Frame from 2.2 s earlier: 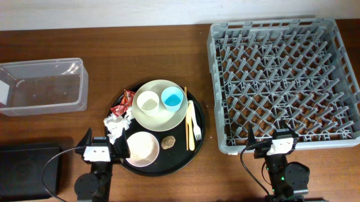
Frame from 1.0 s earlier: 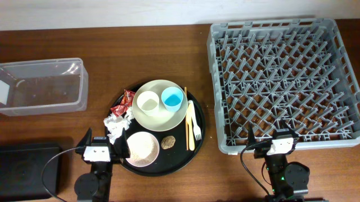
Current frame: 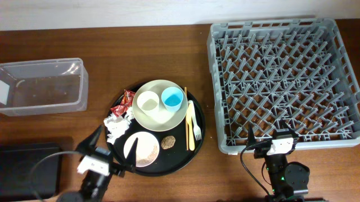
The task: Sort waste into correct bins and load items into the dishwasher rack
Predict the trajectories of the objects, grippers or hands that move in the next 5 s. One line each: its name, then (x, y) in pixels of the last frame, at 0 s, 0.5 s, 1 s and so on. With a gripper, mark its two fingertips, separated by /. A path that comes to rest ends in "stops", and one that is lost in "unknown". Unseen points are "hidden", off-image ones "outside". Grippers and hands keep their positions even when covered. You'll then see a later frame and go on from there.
large crumpled white napkin: (116, 128) (116, 128) (116, 128) (117, 128) (119, 130) (118, 131) (118, 131) (119, 127) (69, 100) (34, 91) (34, 97)
robot's left gripper: (102, 125)/(135, 136) (93, 118)/(125, 121) (107, 132)/(125, 128) (106, 134)/(122, 127) (112, 135)/(123, 130) (104, 123)/(124, 118) (113, 131)/(131, 128) (121, 132)/(123, 131) (81, 75)/(81, 75) (21, 87)/(21, 87) (31, 57)/(50, 47)

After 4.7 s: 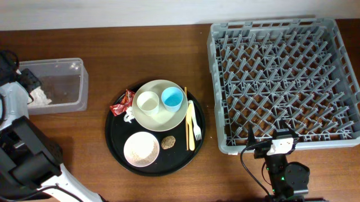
red wrapper: (123, 103) (123, 103) (123, 103) (123, 103) (125, 101) (101, 79) (58, 79) hidden hidden hidden hidden
robot's left gripper: (16, 91)/(30, 81) (94, 85)/(116, 79) (106, 113)/(124, 107) (109, 112)/(125, 104) (117, 113)/(124, 109) (103, 89)/(103, 89) (42, 99)/(42, 99) (42, 96)/(47, 92) (93, 117)/(100, 112) (111, 111)/(128, 110) (114, 122)/(129, 121)

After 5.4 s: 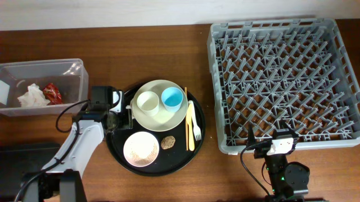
small white tissue scrap: (129, 114) (126, 105) (122, 97) (109, 95) (89, 97) (69, 99) stops
robot's left gripper: (115, 120)/(131, 119) (121, 120)/(130, 119) (121, 110)/(121, 110) (72, 89)/(72, 89) (60, 94)/(60, 94) (55, 93)/(65, 87) (84, 144)/(105, 124) (145, 142)/(151, 142) (164, 140)/(164, 140) (156, 143)/(157, 143) (154, 145)/(161, 145)

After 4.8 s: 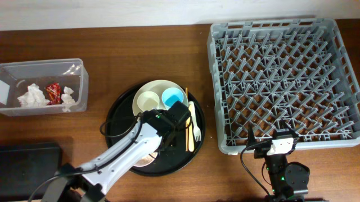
pale pink bowl: (141, 149) (141, 149) (141, 149) (140, 149) (138, 148) (135, 140) (67, 128) (22, 154) (13, 162) (19, 147) (15, 149)
white rice: (141, 150) (141, 150) (141, 150) (140, 150) (139, 150) hidden (63, 128) (22, 156) (14, 165) (27, 169) (32, 173)
robot's left gripper: (156, 144)/(159, 144) (154, 147)/(161, 147) (154, 148)/(161, 148) (154, 150)/(157, 150) (153, 148)/(155, 148) (150, 145)/(150, 145) (90, 112)/(90, 112) (28, 139)/(28, 139) (11, 147)/(11, 147) (18, 139)/(18, 139) (11, 152)/(11, 152)

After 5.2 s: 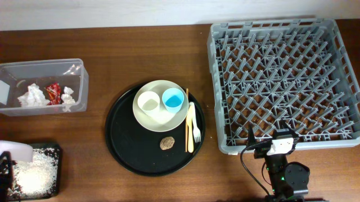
pale pink bowl: (13, 151) (14, 149) (32, 129) (90, 115) (120, 107) (122, 131) (125, 140) stops
robot's left gripper: (8, 153)/(8, 153) (9, 152)/(9, 152) (22, 137)/(22, 137) (90, 113)/(90, 113) (125, 119)/(125, 119) (129, 114)/(129, 114) (136, 140)/(142, 139) (149, 130)/(162, 131) (161, 141)/(173, 143) (162, 140)/(174, 142) (160, 140)/(177, 143)

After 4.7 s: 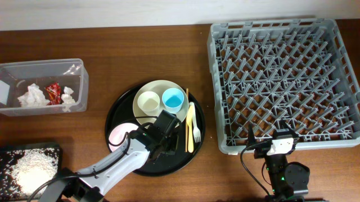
white rice: (34, 175) (34, 175) (34, 175) (34, 175) (34, 175) (34, 175) (34, 175) (34, 175) (34, 175) (35, 170) (36, 163)
brown food lump: hidden hidden hidden hidden hidden hidden hidden (37, 172) (37, 172) (38, 167) (39, 161)
black rectangular tray: (28, 171) (28, 171) (28, 171) (28, 171) (28, 171) (28, 171) (28, 171) (28, 171) (28, 171) (29, 166) (30, 160)
robot's left gripper: (162, 140)/(174, 143) (162, 140)/(175, 143) (162, 145)/(179, 149) (165, 143)/(181, 147) (164, 145)/(172, 147) (104, 136)/(111, 132) (30, 171)/(34, 163) (26, 180)/(33, 159) outside/(9, 186) outside/(11, 195) (19, 196)/(19, 192)

